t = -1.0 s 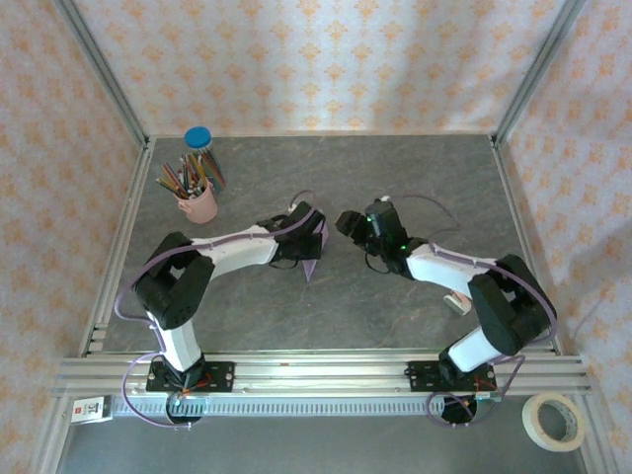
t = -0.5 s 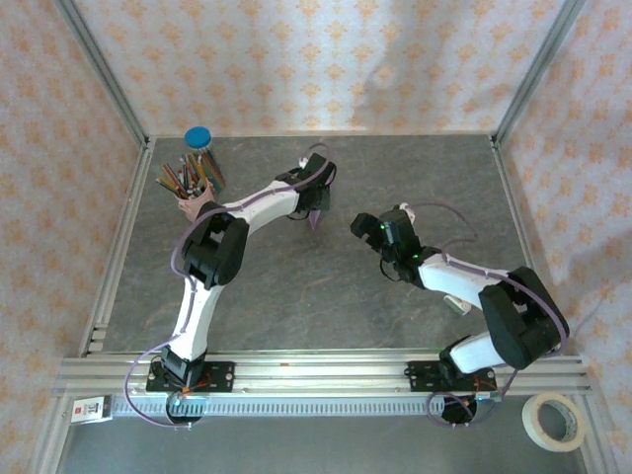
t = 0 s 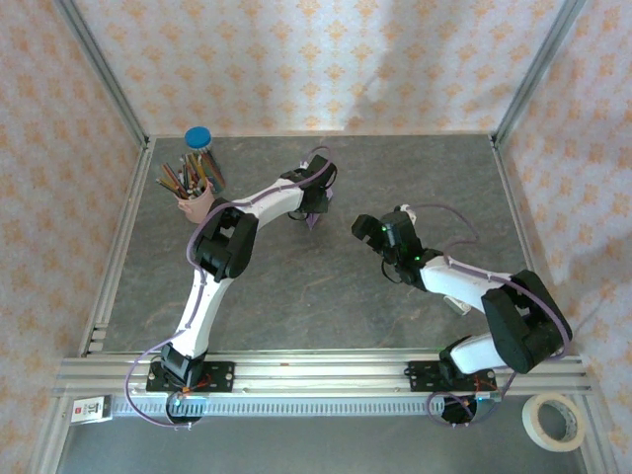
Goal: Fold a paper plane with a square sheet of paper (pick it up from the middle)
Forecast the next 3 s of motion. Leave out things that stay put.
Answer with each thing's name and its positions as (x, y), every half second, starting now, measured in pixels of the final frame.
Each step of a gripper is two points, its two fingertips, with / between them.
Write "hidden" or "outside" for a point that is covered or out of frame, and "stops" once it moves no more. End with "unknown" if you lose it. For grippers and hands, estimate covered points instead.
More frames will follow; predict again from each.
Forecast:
robot's left gripper: (307, 204)/(313, 204) (304, 204)/(316, 205) (303, 202)/(316, 202) (279, 172)/(303, 167) (193, 209)/(227, 193) (163, 228)/(198, 214) (178, 225)/(212, 218)
robot's right gripper: (360, 224)/(385, 239) (360, 225)/(385, 239) (361, 225)/(386, 240) (382, 182)/(412, 197) (428, 190)/(463, 207) (449, 214)/(482, 230) (434, 220)/(468, 231)

